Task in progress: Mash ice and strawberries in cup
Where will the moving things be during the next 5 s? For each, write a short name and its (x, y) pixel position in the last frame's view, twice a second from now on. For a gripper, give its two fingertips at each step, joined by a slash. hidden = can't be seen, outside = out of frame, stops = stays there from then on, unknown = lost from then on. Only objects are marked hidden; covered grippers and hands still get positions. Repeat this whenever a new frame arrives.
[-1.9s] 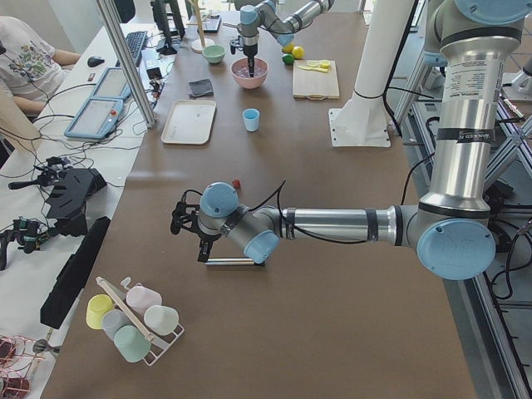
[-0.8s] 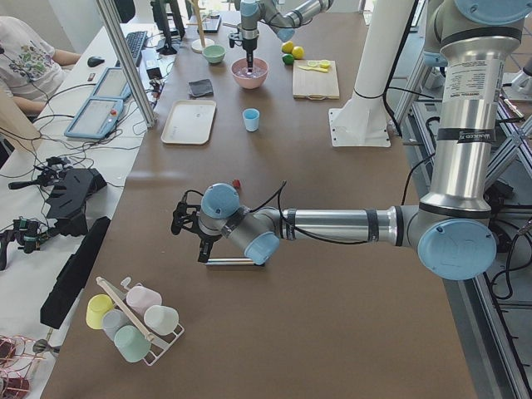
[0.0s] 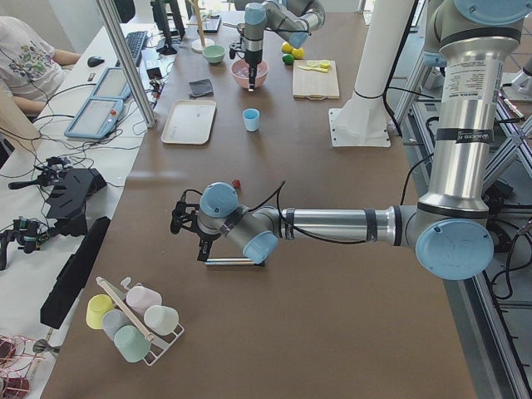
clear ice cube: (251, 91) (250, 97) (249, 103) (249, 109) (250, 111) hidden hidden hidden hidden hidden hidden
robot's left gripper: (202, 255)/(208, 228) (203, 258)/(209, 231) (203, 259)/(210, 233) (203, 256)/(209, 230) (203, 255)/(209, 229) (203, 255)/(209, 228) (204, 247)/(210, 221) (203, 218)/(212, 195) (211, 186)/(219, 168) (217, 176)/(226, 159) (225, 181)/(232, 165)
robot's right gripper: (248, 88)/(248, 85) (247, 106)/(248, 102) (246, 109)/(247, 106) (246, 111)/(247, 107) (248, 112)/(248, 109) (248, 114)/(249, 108) (239, 106)/(241, 94) (229, 68)/(230, 57) (236, 32)/(235, 23) (249, 15)/(246, 7) (253, 13)/(249, 5)

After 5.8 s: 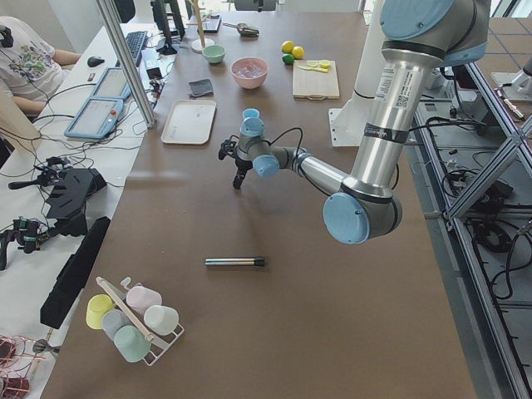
robot's left gripper: (237, 188)/(244, 174) (239, 189)/(244, 177) (237, 190)/(243, 178) (237, 189)/(242, 179) (238, 187)/(240, 182) (236, 182)/(239, 177) (238, 146)/(240, 141) (254, 112)/(256, 107) (252, 107)/(254, 103) (250, 114)/(252, 110) (250, 116)/(252, 112)

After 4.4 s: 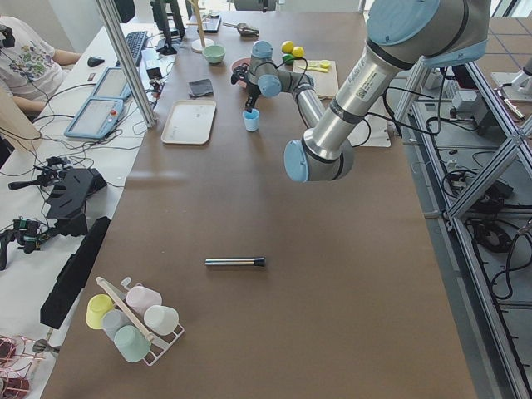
robot's left gripper: (250, 113)/(252, 109) (250, 116)/(252, 112) (248, 117)/(252, 110) (237, 123)/(243, 109) (205, 161)/(213, 144) (177, 209)/(185, 190) (183, 255)/(191, 233) (198, 269)/(204, 247) (211, 276)/(215, 254) (216, 275)/(220, 255) (220, 270)/(222, 257)

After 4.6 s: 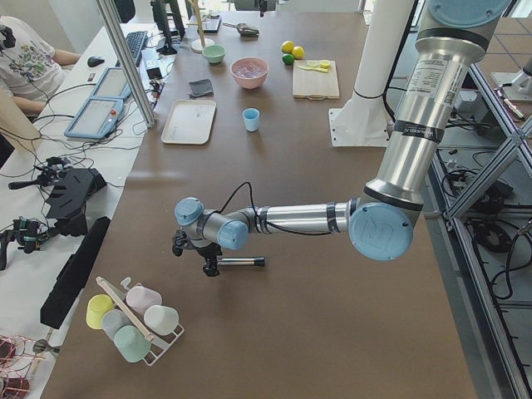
steel muddler with black tip: (235, 262) (235, 261) (230, 252) (214, 227) (204, 191) (203, 137) (210, 111) (220, 94) (229, 83) (236, 88) (243, 92)
robot's left gripper: (217, 275)/(220, 255) (220, 269)/(222, 257) (220, 264)/(221, 257) (207, 245)/(208, 238) (184, 201)/(185, 194) (187, 142)/(188, 136) (197, 103)/(198, 97) (212, 86)/(213, 81) (221, 79)/(221, 74) (227, 85)/(227, 80) (238, 89)/(239, 84)

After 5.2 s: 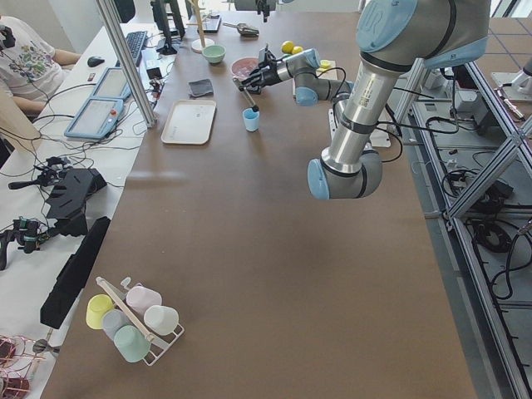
steel muddler with black tip: (246, 95) (247, 97) (246, 97) (244, 100) (242, 99) (240, 92) (239, 93) (239, 101) (233, 96) (227, 100) (220, 148)
robot's left gripper: (239, 92)/(240, 87) (240, 94)/(241, 89) (240, 93)/(240, 89) (236, 95)/(237, 90) (236, 97)/(237, 92) (234, 84)/(235, 79) (232, 91)/(233, 87) (233, 98)/(234, 94) (233, 90)/(234, 85) (213, 93)/(214, 89) (193, 130)/(194, 125)

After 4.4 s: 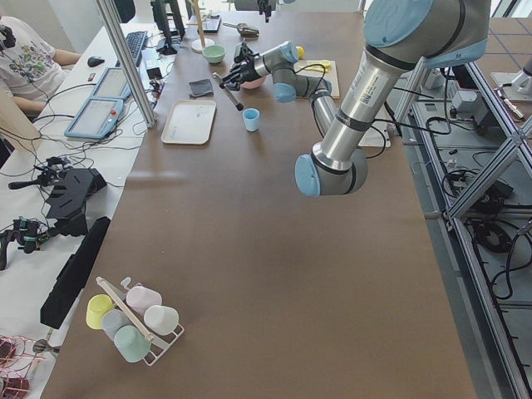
steel muddler with black tip: (228, 91) (221, 140) (214, 188) (212, 229) (224, 242) (233, 253) (235, 257) (238, 261) stops
robot's left gripper: (218, 89)/(219, 85) (195, 124)/(197, 119) (188, 183)/(189, 177) (197, 236)/(198, 229) (206, 250)/(207, 243) (220, 259)/(221, 252) (222, 265)/(224, 250) (195, 240)/(198, 217) (174, 205)/(176, 180) (196, 237)/(199, 211) (201, 244)/(206, 217)

